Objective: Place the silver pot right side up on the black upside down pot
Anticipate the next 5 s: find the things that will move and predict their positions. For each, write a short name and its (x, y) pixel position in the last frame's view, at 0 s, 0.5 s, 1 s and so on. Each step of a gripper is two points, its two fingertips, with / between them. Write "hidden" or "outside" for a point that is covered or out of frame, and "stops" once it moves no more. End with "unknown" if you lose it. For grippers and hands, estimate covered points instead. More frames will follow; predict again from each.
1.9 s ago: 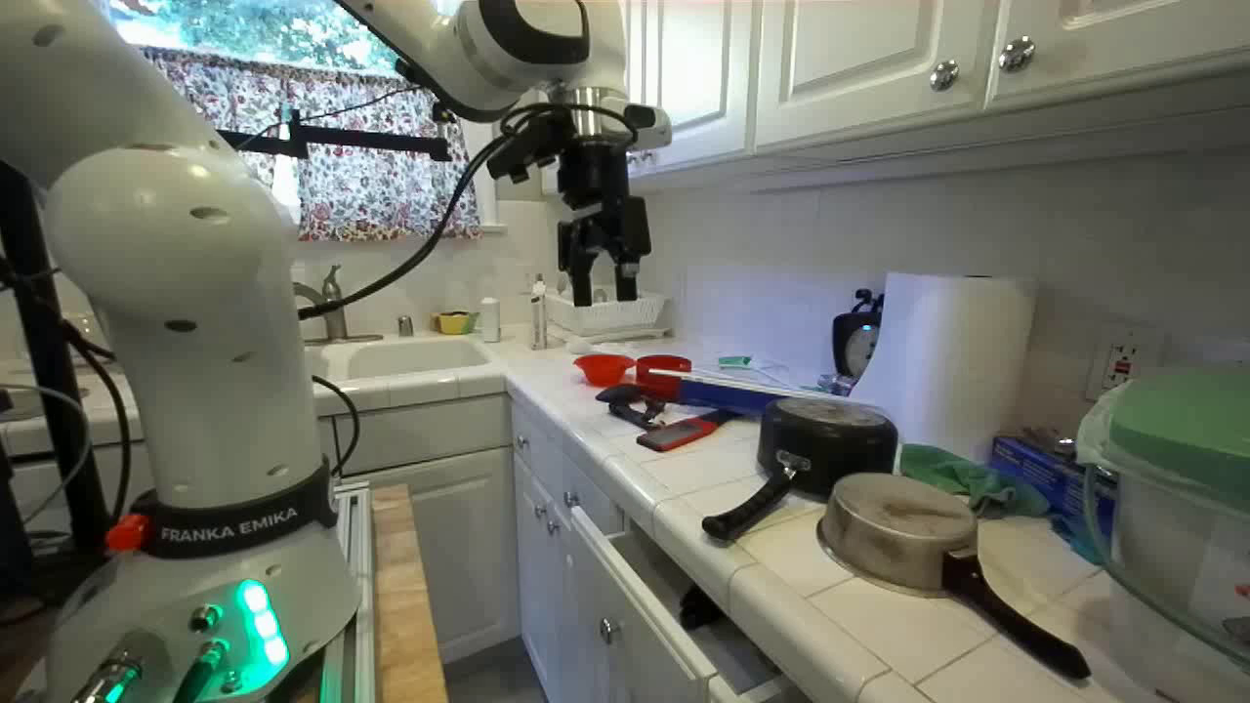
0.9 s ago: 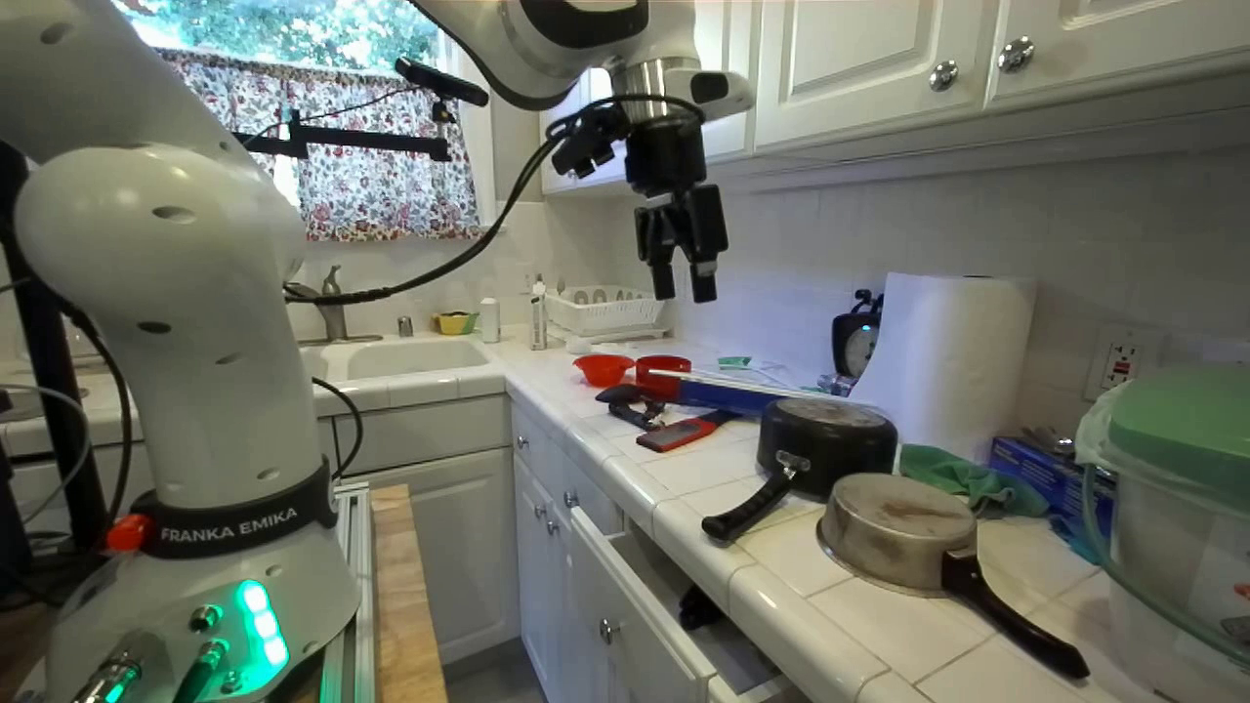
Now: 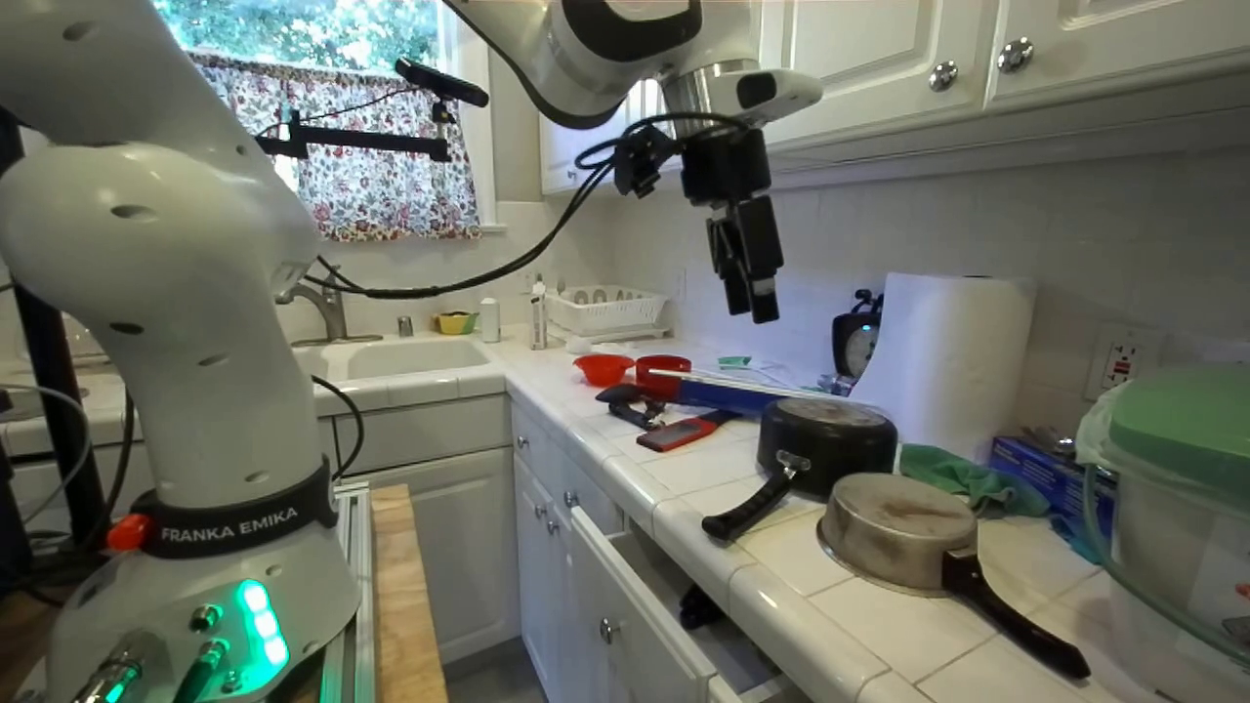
gripper: (766, 319)/(741, 313) (830, 363)/(818, 345) (848, 378)/(839, 357) (887, 442)/(901, 412) (945, 489)/(954, 455) (983, 538)/(995, 499) (990, 564)/(1003, 523) (985, 597)/(1003, 555) (976, 604)/(1001, 565) (980, 608)/(1002, 579) (985, 606)/(1000, 588)

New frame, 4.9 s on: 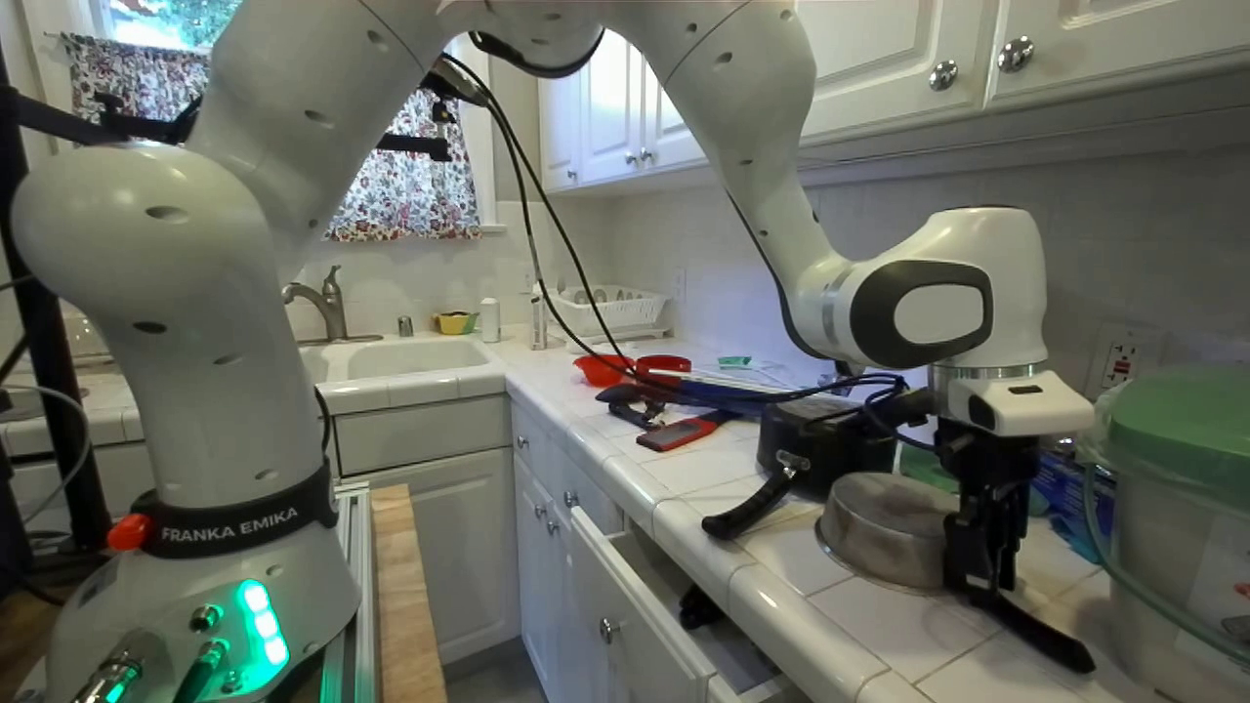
silver pot: (920, 545) (911, 547) (903, 536) (895, 525) (889, 514) (889, 503) (894, 494) (903, 484) (920, 476) (930, 477) (939, 480)
gripper: (985, 606)/(1001, 585) (987, 604)/(995, 594) (979, 598)/(987, 588) (966, 567)/(973, 558) (973, 539)/(979, 531) (978, 516)/(984, 508) (984, 485)/(987, 478) (988, 451)/(989, 447) (990, 423)/(990, 420) (996, 410)/(995, 409) (1005, 414)/(1004, 412)

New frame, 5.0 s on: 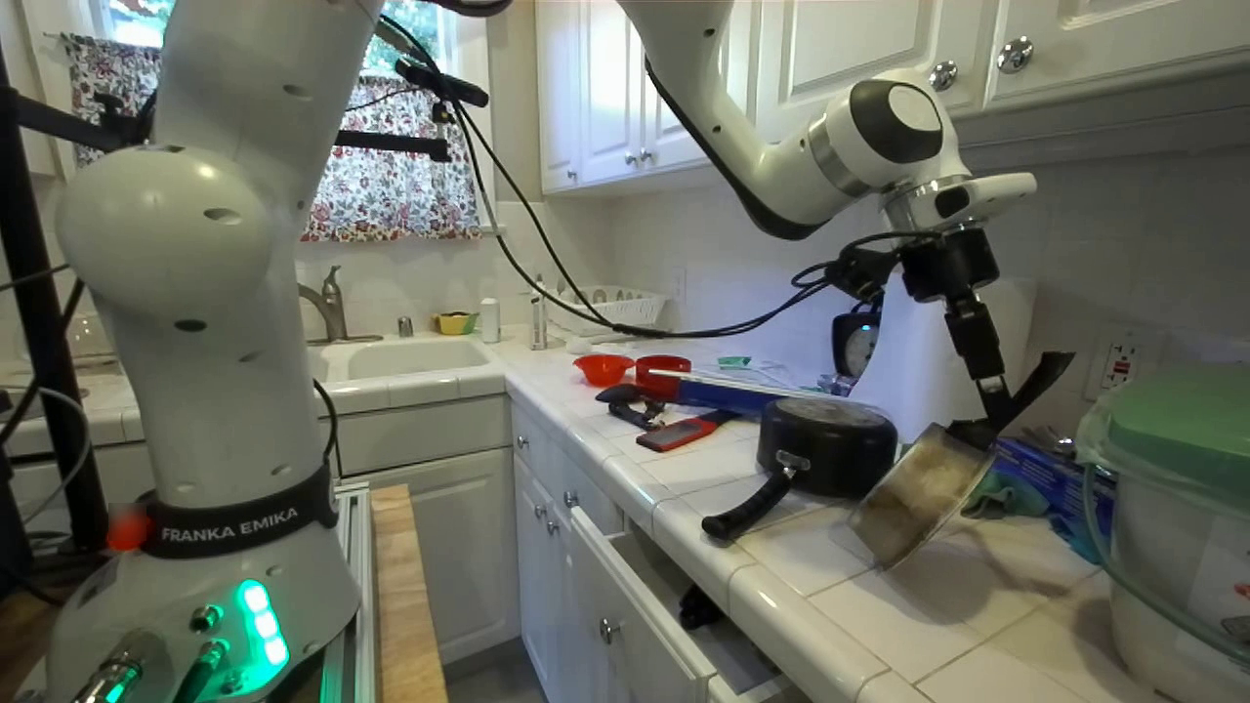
silver pot: (939, 480) (929, 494) (889, 521) (884, 533) (880, 544) (877, 553) (877, 553) (880, 551) (883, 535) (886, 516) (891, 496)
gripper: (1005, 414)/(1004, 412) (1020, 446)/(1020, 444) (987, 517)/(988, 514) (958, 556)/(961, 554) (972, 558)/(974, 554) (986, 580)/(987, 559) (990, 601)/(988, 567) (990, 600)/(989, 580) (984, 594)/(985, 584) (986, 560)/(986, 551) (996, 483)/(992, 478)

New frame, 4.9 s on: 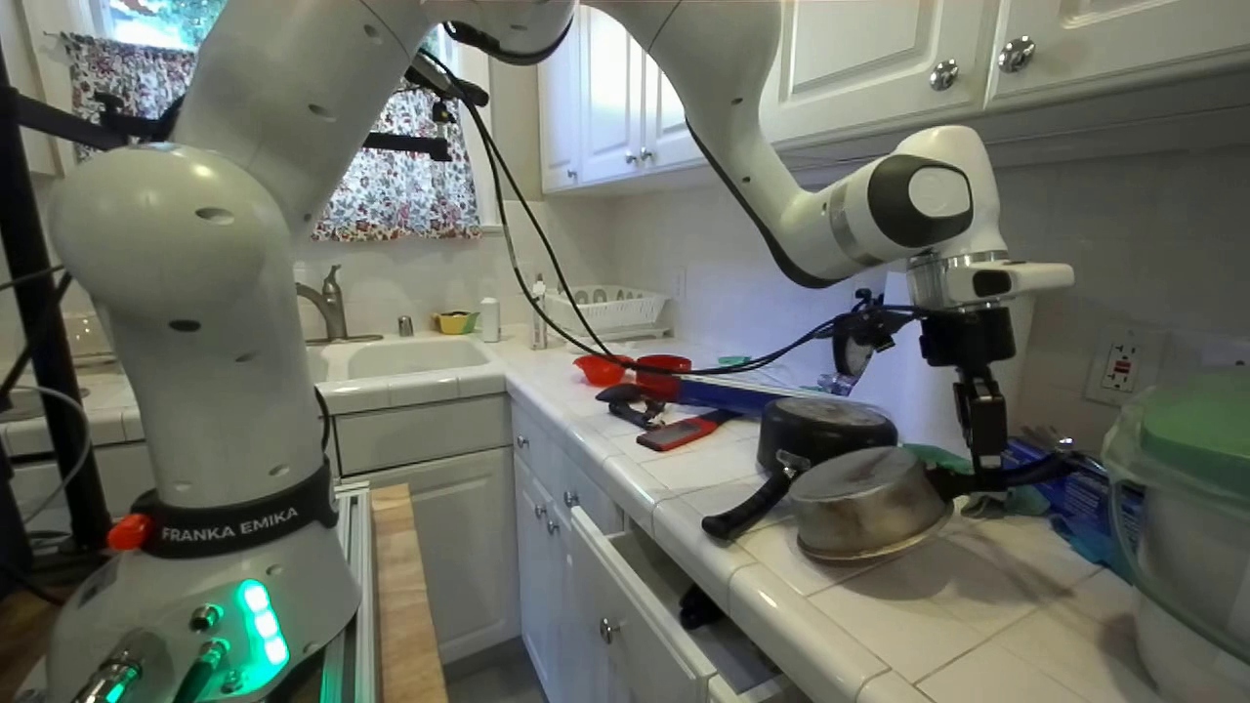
silver pot: (889, 500) (903, 474) (918, 449) (931, 421) (938, 400) (933, 389) (921, 373) (914, 358) (900, 349) (883, 345) (878, 344)
gripper: (994, 492)/(991, 487) (995, 433)/(990, 430) (989, 392)/(985, 391) (997, 341)/(994, 339) (985, 320)/(984, 319) (964, 300)/(962, 299) (933, 291)/(930, 291) (924, 267)/(921, 266) (893, 275)/(890, 274) (871, 273)/(869, 271) (859, 273)/(857, 271)

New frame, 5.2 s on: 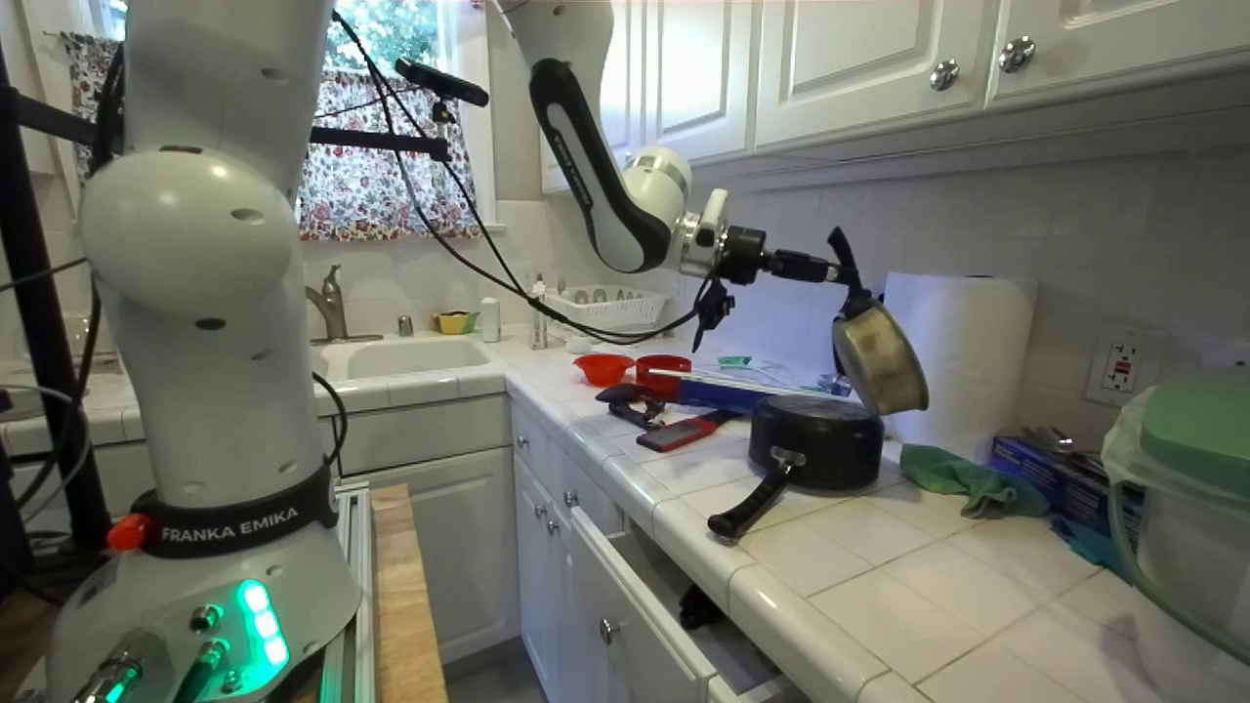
silver pot: (877, 346) (865, 348) (855, 348) (855, 350) (855, 351) (856, 354) (860, 362) (868, 366) (886, 376) (896, 382) (896, 397)
black pot: (809, 451) (809, 451) (809, 451) (811, 451) (812, 451) (825, 453) (843, 455) (850, 457) (859, 459) stops
gripper: (853, 276)/(852, 274) (836, 281)/(834, 279) (825, 284)/(823, 282) (821, 285)/(820, 284) (814, 289)/(813, 287) (803, 300)/(801, 299) (793, 322)/(792, 321) (794, 332)/(792, 331) (805, 344)/(804, 343) (811, 350)/(811, 348) (809, 373)/(807, 371)

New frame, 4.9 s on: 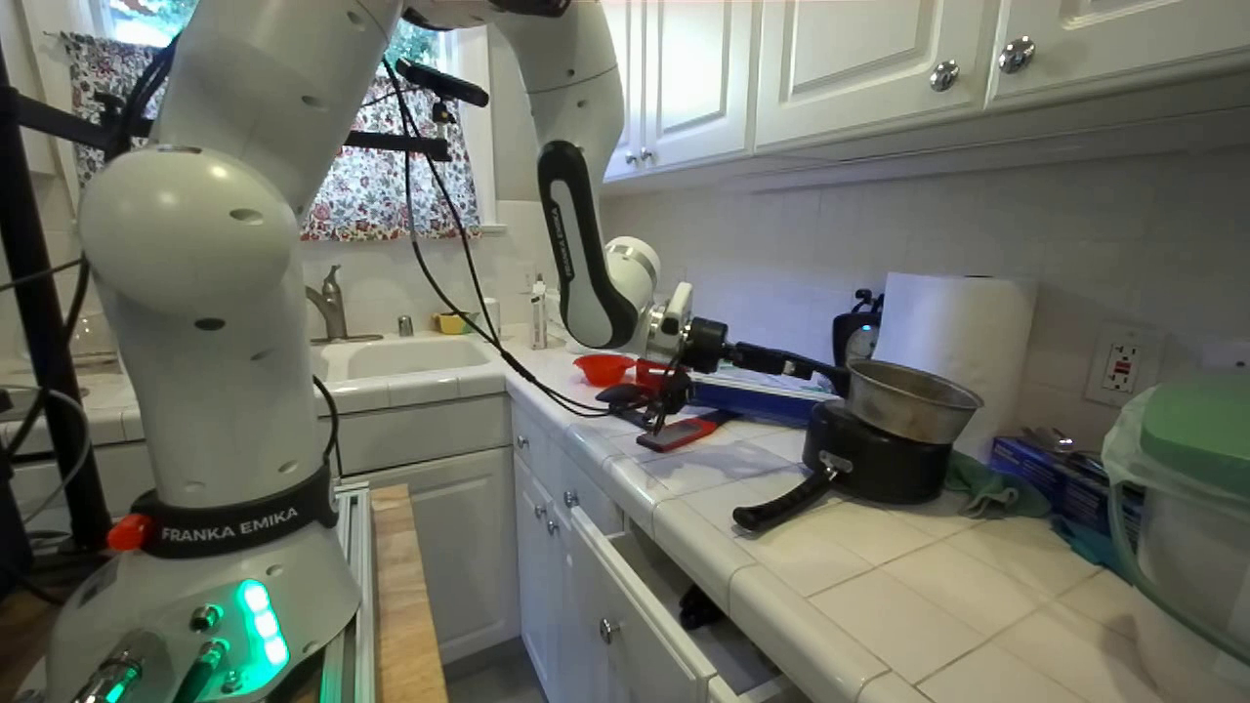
silver pot: (896, 396) (896, 400) (886, 398) (874, 393) (865, 389) stops
gripper: (809, 370)/(808, 368) (805, 380)/(804, 379) (797, 379)/(795, 377) (789, 375)/(787, 374) (784, 369)/(782, 368) (782, 377)/(782, 377) (782, 377)/(781, 376) (780, 378)/(780, 378) (777, 383)/(776, 383) (775, 386)/(770, 385) (762, 393)/(754, 394)

